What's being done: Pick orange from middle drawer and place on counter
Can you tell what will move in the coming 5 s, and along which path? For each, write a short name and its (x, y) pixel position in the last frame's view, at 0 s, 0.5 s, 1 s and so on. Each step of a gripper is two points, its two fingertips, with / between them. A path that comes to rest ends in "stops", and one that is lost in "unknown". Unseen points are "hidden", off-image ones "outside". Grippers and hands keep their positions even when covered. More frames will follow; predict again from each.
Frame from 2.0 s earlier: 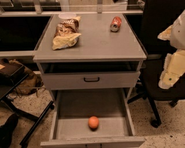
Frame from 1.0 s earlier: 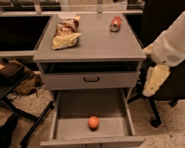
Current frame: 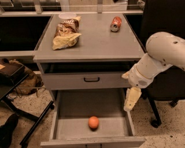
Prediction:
robot gripper: (122, 76)/(126, 110) (113, 87)/(118, 119) (109, 97)/(114, 128) (106, 99)/(110, 130) (104, 101)/(107, 132) (101, 104)/(104, 134) (99, 105)/(101, 134) (97, 105)/(100, 133) (92, 107)/(96, 133) (91, 108)/(96, 134) (90, 109)/(94, 134)

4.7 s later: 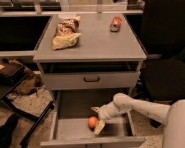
orange: (93, 122) (93, 122) (93, 122) (93, 122) (93, 122) (92, 121) (90, 115) (88, 110) (86, 106) (83, 95) (82, 92)
robot gripper: (91, 108)/(96, 134) (90, 110)/(94, 134) (89, 112)/(92, 134) (88, 114)/(90, 133) (87, 116)/(89, 131) (86, 116)/(88, 128) (84, 110)/(86, 122) (81, 104)/(84, 117) (79, 101)/(82, 114) (75, 89)/(79, 104) (74, 85)/(77, 101)

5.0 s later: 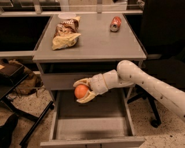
orange: (82, 92) (81, 85) (80, 77) (79, 68) (81, 56) (84, 46) (91, 45) (95, 44) (95, 43) (95, 43) (97, 43)
robot gripper: (74, 85)/(77, 101) (73, 79)/(76, 95) (71, 70)/(75, 87) (70, 61)/(73, 79) (72, 49)/(75, 66) (76, 39)/(78, 56) (85, 38)/(84, 53) (91, 37)/(87, 51) (91, 37)/(87, 51) (92, 37)/(87, 51) (96, 33)/(87, 54)

